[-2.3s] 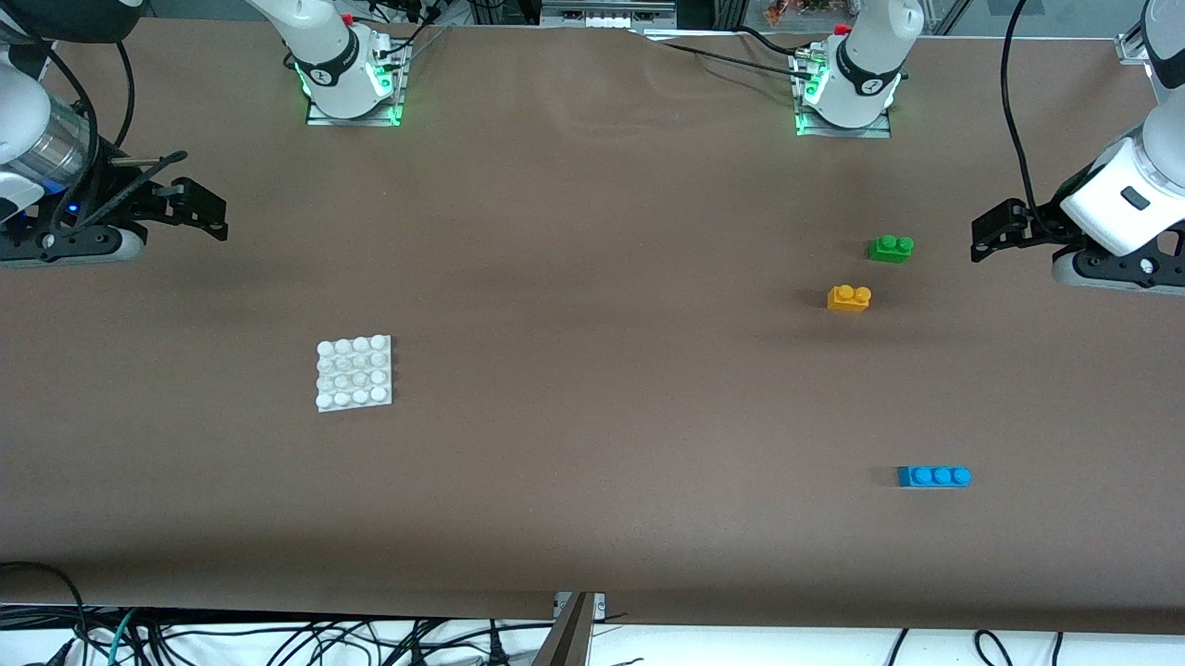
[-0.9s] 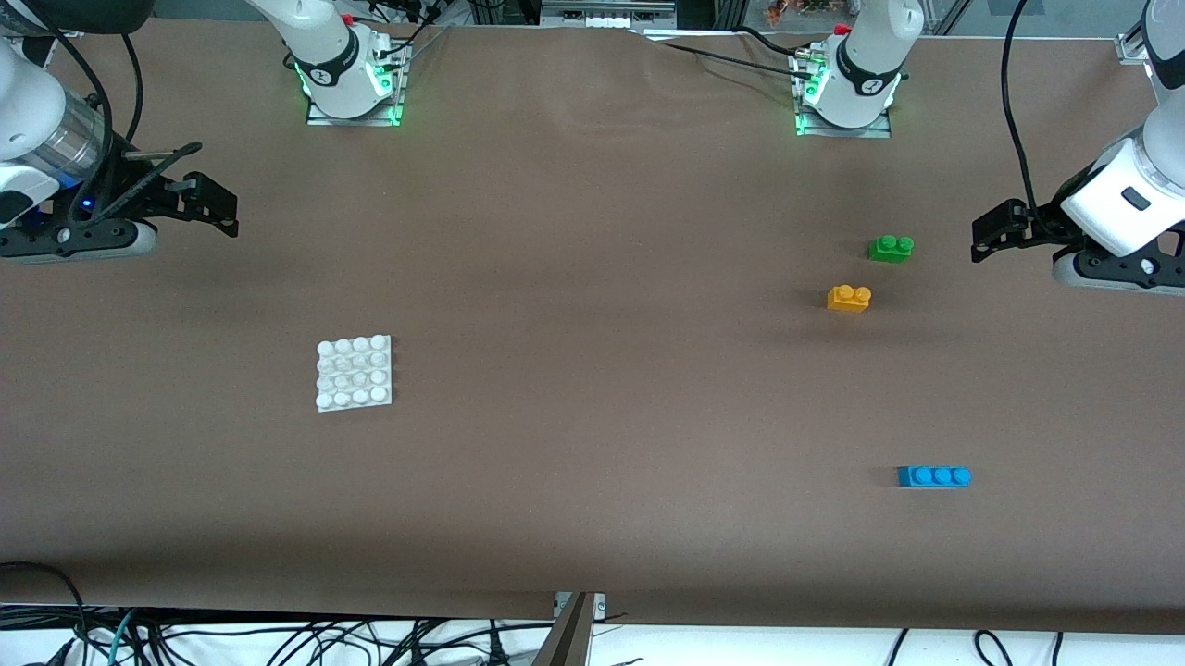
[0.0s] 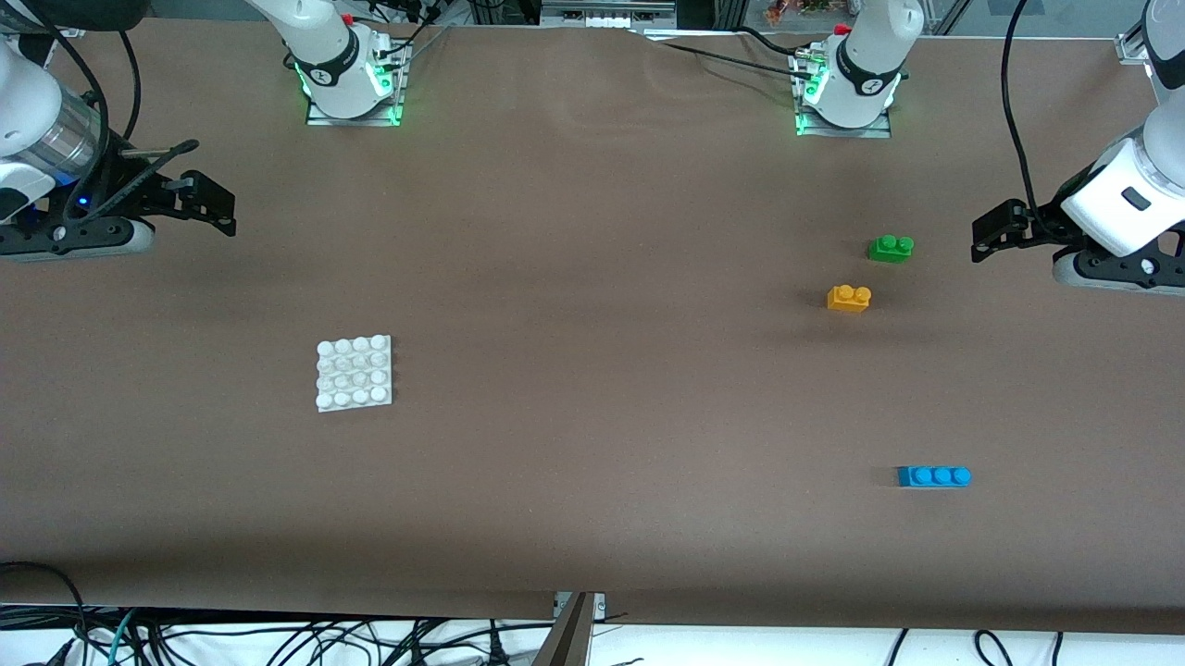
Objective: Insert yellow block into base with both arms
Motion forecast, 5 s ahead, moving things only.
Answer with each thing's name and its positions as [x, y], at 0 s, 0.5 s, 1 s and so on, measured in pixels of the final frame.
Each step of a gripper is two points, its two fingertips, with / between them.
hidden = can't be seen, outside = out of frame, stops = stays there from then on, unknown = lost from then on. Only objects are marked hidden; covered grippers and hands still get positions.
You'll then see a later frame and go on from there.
robot's right gripper: [156, 236]/[229, 230] [156, 236]/[229, 230] [156, 236]/[229, 230] [156, 236]/[230, 230] [207, 289]/[271, 284] [266, 332]/[319, 329] [282, 361]/[330, 360] [294, 370]/[341, 371] [303, 374]/[348, 374] [307, 376]/[349, 377] [323, 376]/[360, 376]

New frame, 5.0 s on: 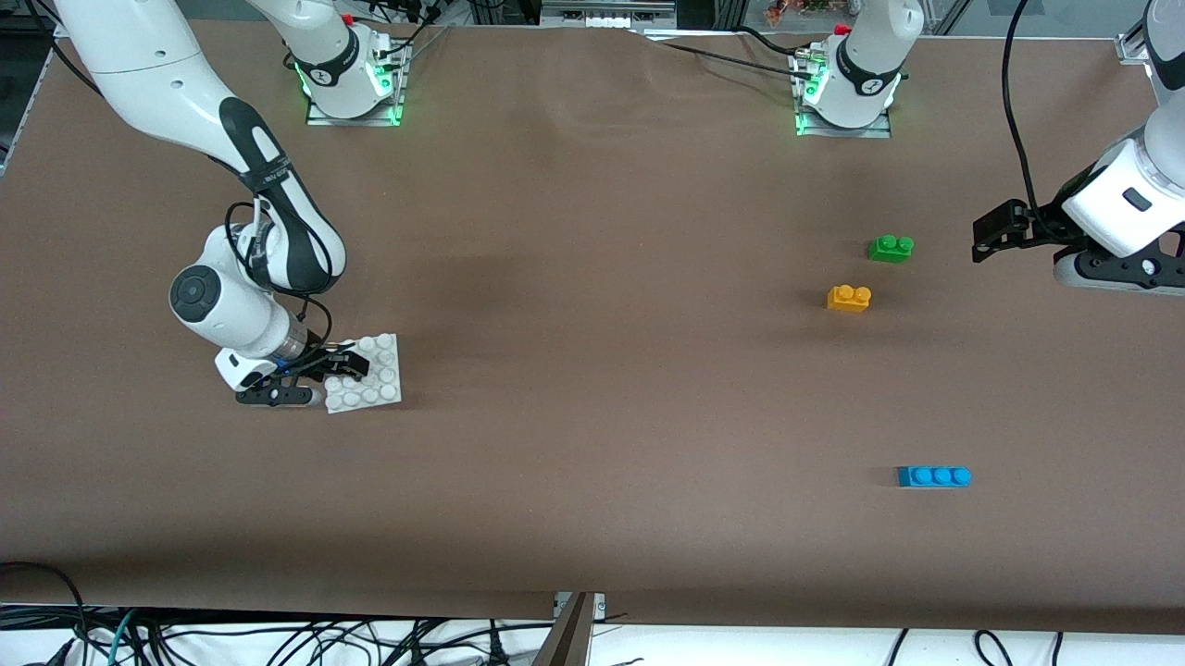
white studded base: [363, 372] [401, 373] [445, 373] [498, 371] [546, 370] [579, 366] [607, 358] [621, 349] [628, 345] stops
robot's right gripper: [322, 376]/[360, 376] [347, 373]/[384, 375] [412, 370]/[448, 376] [466, 368]/[502, 376] [509, 363]/[544, 373] [546, 355]/[581, 366] [576, 341]/[611, 352] [588, 336]/[623, 345] [594, 335]/[632, 340] [571, 350]/[619, 362] [458, 376]/[515, 386]

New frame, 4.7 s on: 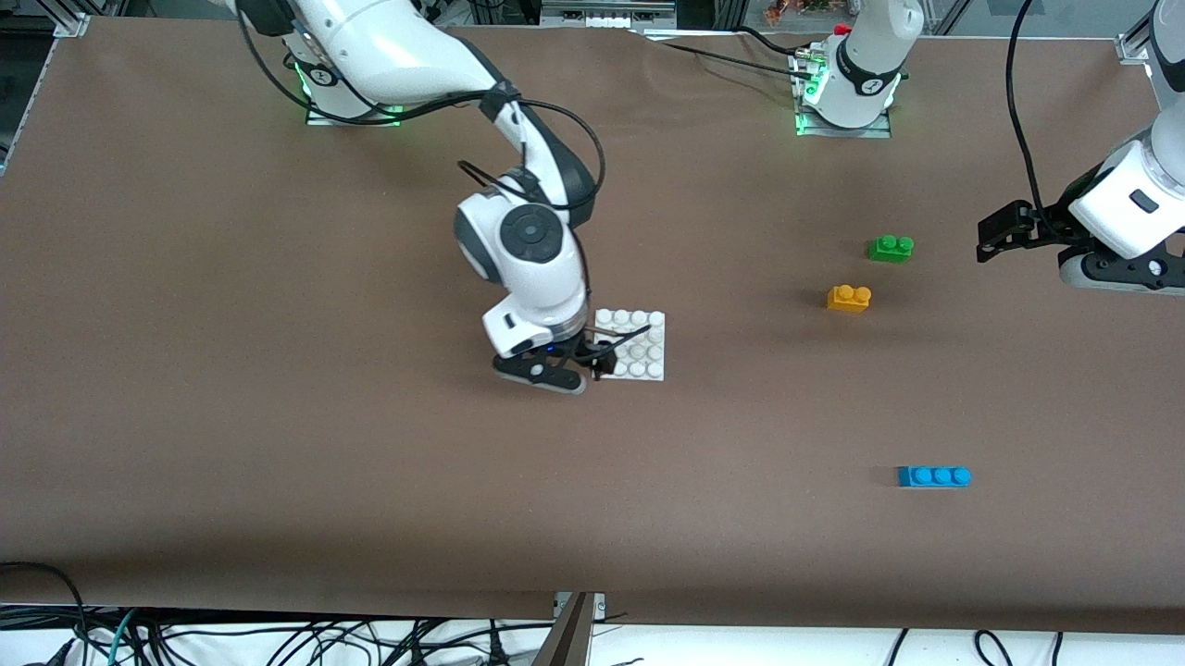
robot's left gripper: [981, 255]/[1056, 260] [972, 251]/[1044, 256] [934, 249]/[998, 254] [875, 276]/[931, 284] [845, 281]/[896, 290] [837, 288]/[886, 297] [830, 291]/[877, 300] [827, 290]/[874, 299] [830, 292]/[870, 300] stops
robot's right gripper: [546, 360]/[597, 373] [400, 367]/[461, 378] [285, 320]/[354, 326] [198, 252]/[268, 257] [178, 245]/[248, 249] [155, 248]/[225, 251] [147, 247]/[219, 247] [157, 248]/[229, 246] stops

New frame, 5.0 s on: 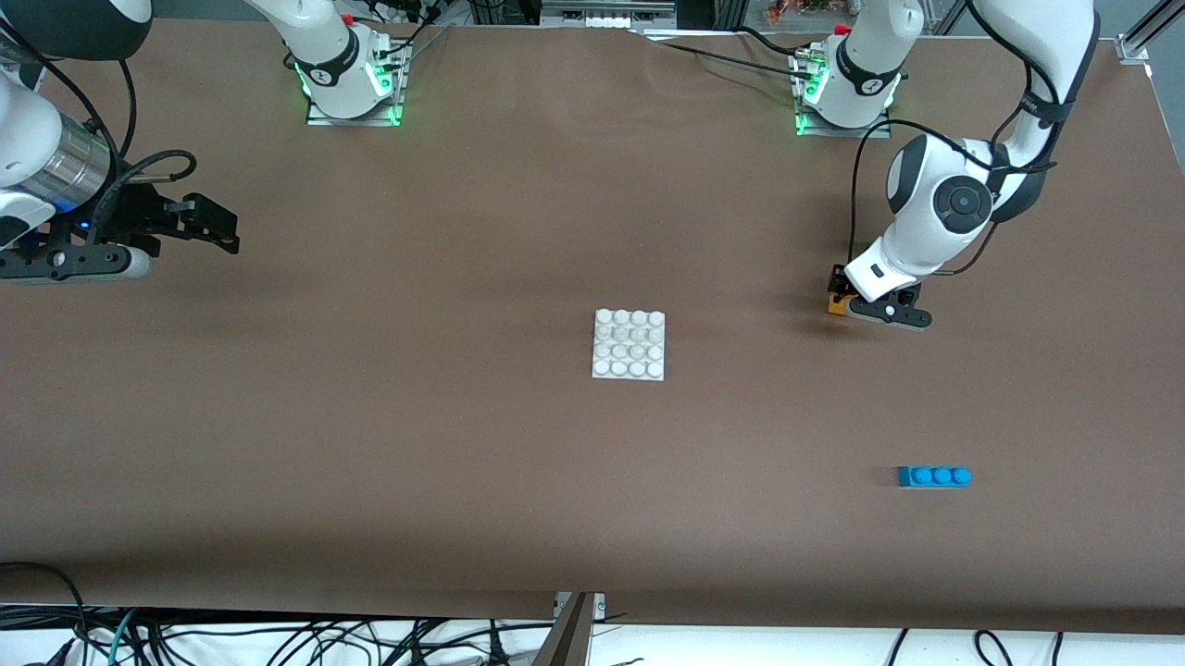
yellow block: [848, 302] [819, 303] [743, 320] hidden hidden [639, 333] [637, 333] [633, 333] hidden hidden hidden
robot's left gripper: [837, 297]/[869, 304] [810, 296]/[845, 303] [734, 314]/[770, 322] [657, 318]/[693, 323] [628, 320]/[662, 321] [617, 328]/[650, 329] [614, 328]/[647, 328] [614, 327]/[646, 328] [617, 329]/[649, 330] [612, 332]/[661, 333] [645, 307]/[703, 304]
robot's right gripper: [161, 250]/[233, 247] [162, 250]/[233, 247] [162, 250]/[233, 247] [159, 254]/[231, 252] [163, 263]/[235, 260] [168, 276]/[239, 273] [170, 277]/[242, 274] [156, 278]/[232, 275] [170, 278]/[246, 273] stops

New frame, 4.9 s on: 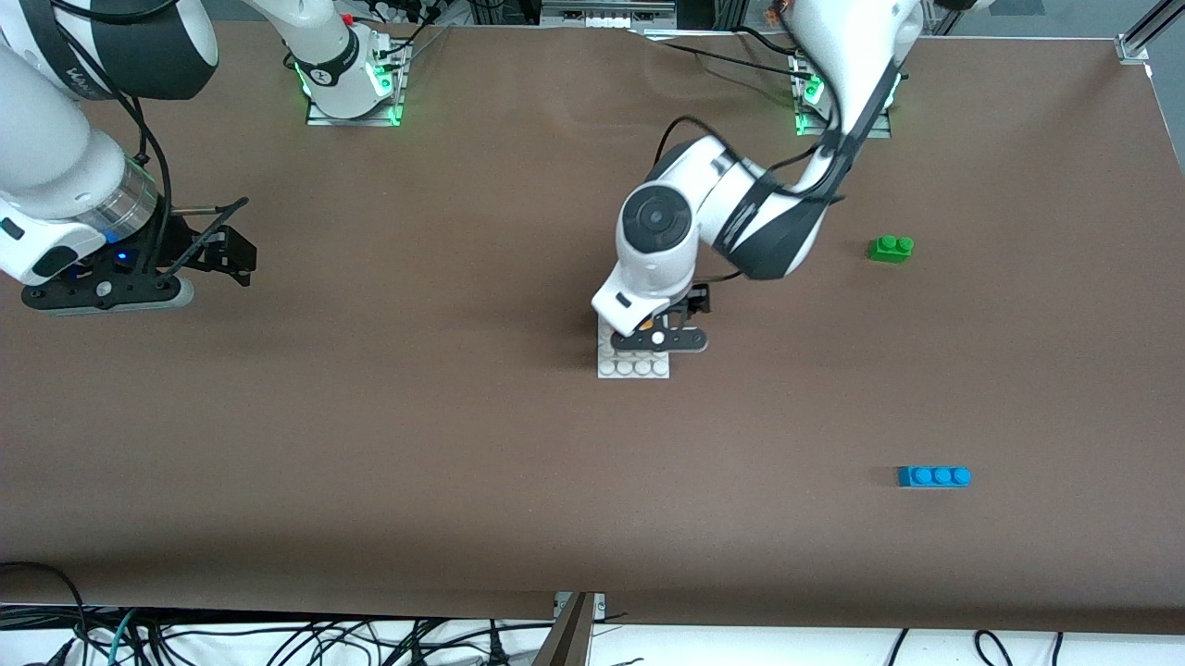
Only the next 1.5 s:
robot's left gripper: [632, 312]/[687, 310] [745, 291]/[813, 285] [893, 255]/[965, 252] [964, 255]/[1035, 254]

